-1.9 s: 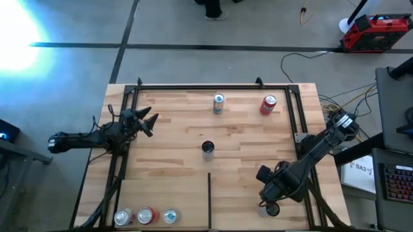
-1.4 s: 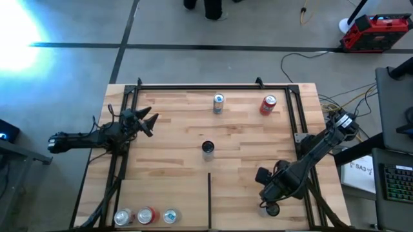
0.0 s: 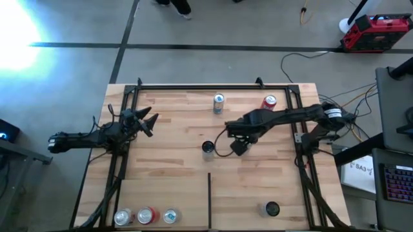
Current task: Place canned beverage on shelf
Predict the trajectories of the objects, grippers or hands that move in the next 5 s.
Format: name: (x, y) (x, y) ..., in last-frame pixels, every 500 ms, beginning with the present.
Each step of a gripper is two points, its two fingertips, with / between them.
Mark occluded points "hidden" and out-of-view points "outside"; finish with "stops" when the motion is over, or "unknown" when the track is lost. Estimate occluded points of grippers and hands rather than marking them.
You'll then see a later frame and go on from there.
silver can with silver lid: (244, 144) (231, 140) (222, 139) (219, 141) stops
robot's right gripper: (240, 147)/(248, 139) (228, 144)/(231, 132) (222, 143)/(222, 131) (220, 145)/(218, 133) (216, 146)/(215, 133) (220, 148)/(223, 132) (234, 156)/(244, 143) (248, 175)/(263, 168) (256, 200)/(273, 195) (260, 210)/(278, 207) (263, 216)/(282, 216)

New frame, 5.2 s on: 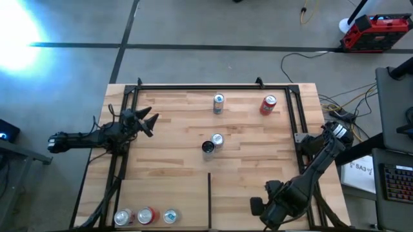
robot's right gripper: (263, 216)/(281, 215) (263, 216)/(275, 216) (255, 194)/(266, 192) (240, 170)/(249, 165) (237, 155)/(242, 146) (238, 154)/(237, 143) (240, 155)/(239, 144) (231, 155)/(228, 144) (232, 155)/(229, 144) (230, 156)/(229, 140) (231, 141)/(240, 127)

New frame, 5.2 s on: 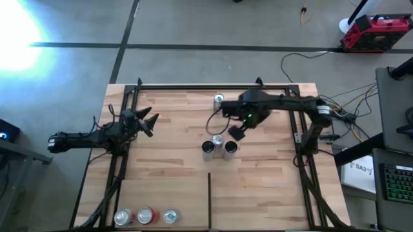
red soda can: (268, 105) (268, 105) (268, 105) (268, 105) (268, 105) (266, 106) (257, 108) (249, 110) (241, 117) (233, 124) (229, 126)
robot's right gripper: (241, 136)/(253, 125) (252, 108)/(268, 107) (255, 96)/(270, 99) (256, 94)/(270, 99) (259, 96)/(274, 100) (255, 102)/(269, 105) (255, 103)/(266, 105) (242, 109)/(253, 110) (233, 120)/(244, 118) (227, 129)/(237, 124) (221, 131)/(230, 125)

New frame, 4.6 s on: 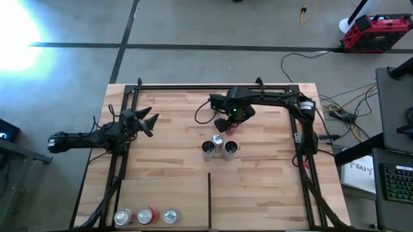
slim silver can with blue tab: (219, 104) hidden hidden hidden hidden (219, 104) (219, 104) (218, 108) (214, 117) (211, 124) (209, 129)
robot's right gripper: (226, 129)/(235, 124) (220, 131)/(229, 125) (219, 131)/(229, 125) (217, 131)/(230, 124) (212, 119)/(226, 112) (210, 102)/(225, 97) (210, 103)/(223, 100) (211, 106)/(219, 105) (207, 117)/(215, 114) (204, 127)/(211, 122) (203, 130)/(210, 125)

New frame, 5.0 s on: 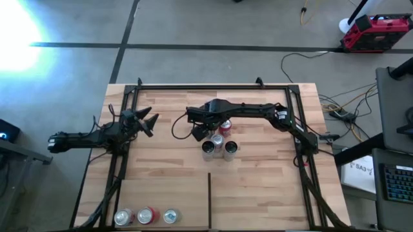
robot's right gripper: (203, 130)/(210, 125) (201, 130)/(211, 123) (211, 126)/(221, 119) (243, 122)/(252, 119) (253, 132)/(258, 130) (249, 137)/(251, 135) (251, 141)/(253, 139) stops

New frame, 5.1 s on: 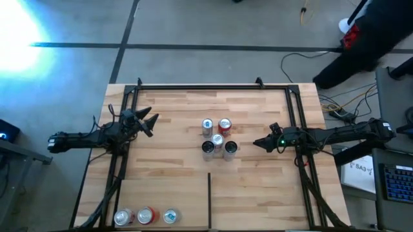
robot's left gripper: (152, 108)/(158, 114) (152, 108)/(158, 114) (159, 115)/(162, 119) (158, 119)/(167, 120) (174, 127)/(187, 128) (188, 139)/(203, 139) (200, 148)/(215, 148) (200, 148)/(215, 147) (200, 147)/(214, 146) (202, 147)/(212, 146) (198, 149)/(209, 149)

